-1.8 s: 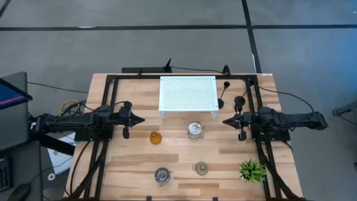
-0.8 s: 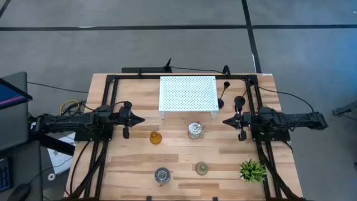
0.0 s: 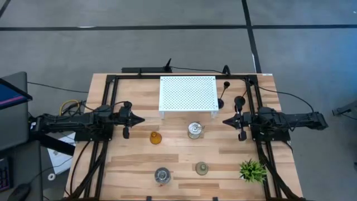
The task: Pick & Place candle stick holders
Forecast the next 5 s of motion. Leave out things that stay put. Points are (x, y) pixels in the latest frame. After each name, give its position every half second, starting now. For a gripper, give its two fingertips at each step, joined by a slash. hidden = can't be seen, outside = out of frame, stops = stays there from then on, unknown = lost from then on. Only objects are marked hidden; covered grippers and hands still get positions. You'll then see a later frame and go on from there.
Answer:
right gripper: (223, 122)/(223, 121) (223, 122)/(223, 121) (223, 122)/(223, 121) (223, 122)/(223, 121) (223, 122)/(223, 121) (223, 122)/(223, 121) (223, 122)/(223, 121) (224, 117)/(224, 116) (228, 109)/(228, 108) (235, 102)/(235, 100) (240, 100)/(243, 95)

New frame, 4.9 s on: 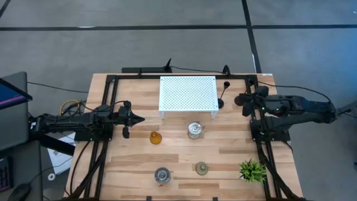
black metal candlestick holder: (244, 93) (244, 93) (244, 93) (244, 93) (244, 93) (244, 93) (244, 93) (244, 93) (244, 93) (243, 92) (246, 78)
right gripper: (238, 98)/(239, 94) (246, 104)/(252, 98) (245, 103)/(251, 98) (243, 103)/(250, 99) (242, 105)/(248, 100) (242, 102)/(249, 98) (242, 98)/(249, 95) (242, 94)/(249, 92) (242, 92)/(248, 91) (243, 89)/(245, 89) (246, 74)/(248, 74)

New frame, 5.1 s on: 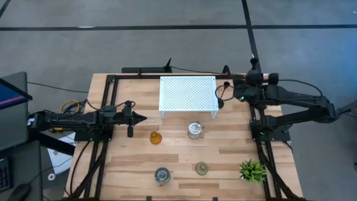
black metal candlestick holder: (247, 75) (248, 67) (243, 70) (229, 59) (205, 67) (205, 65) (204, 70) (205, 71) (208, 73) stops
right gripper: (247, 71)/(249, 71) (247, 64)/(248, 63) (242, 68)/(243, 66) (226, 55)/(228, 53) (202, 63)/(202, 61) (201, 63)/(202, 61) (201, 66)/(201, 65) (202, 68)/(202, 66) (202, 70)/(205, 65) (217, 74)/(220, 66) (220, 84)/(224, 77)

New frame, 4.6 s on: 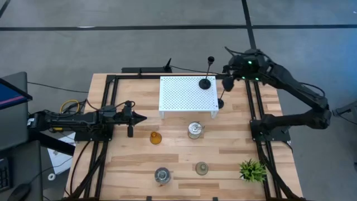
black metal candlestick holder: (222, 95) (222, 95) (222, 95) (222, 95) (222, 95) (222, 95) (226, 92) (231, 88) (229, 85) (214, 92) (209, 91)
right gripper: (220, 75)/(224, 67) (220, 87)/(224, 79) (220, 99)/(224, 91) (219, 102)/(225, 95) (219, 98)/(225, 92) (220, 93)/(221, 92) (225, 90)/(226, 88) (231, 86)/(232, 84) (228, 84)/(229, 82) (214, 90)/(214, 89) (209, 89)/(209, 87)

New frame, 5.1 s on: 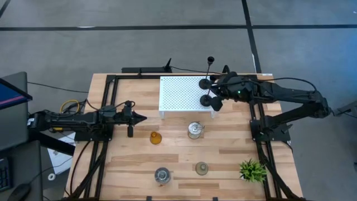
left gripper: (147, 118)/(147, 119) (147, 118)/(147, 119) (147, 118)/(147, 119) (147, 118)/(147, 119) (147, 118)/(147, 119) (147, 118)/(147, 119) (147, 118)/(147, 119) (147, 118)/(147, 119) (147, 118)/(147, 119) (148, 122)/(148, 124) (149, 127)/(149, 128)
right gripper: (208, 88)/(209, 86) (208, 87)/(208, 85) (207, 85)/(208, 84) (205, 85)/(206, 83) (204, 87)/(207, 80) (216, 90)/(220, 83) (228, 100)/(230, 93) (222, 117)/(222, 115) (214, 119)/(214, 118) stops

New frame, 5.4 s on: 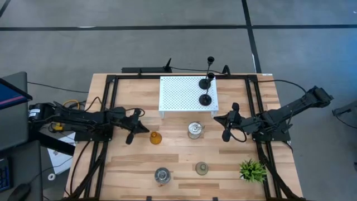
left gripper: (150, 131)/(150, 132) (150, 134)/(149, 135) (150, 133)/(149, 137) (152, 130)/(150, 137) (153, 130)/(150, 138) (157, 131)/(154, 141) (163, 133)/(159, 143) (163, 133)/(160, 143) (163, 134)/(160, 142) (163, 133)/(161, 140) (163, 131)/(162, 137)

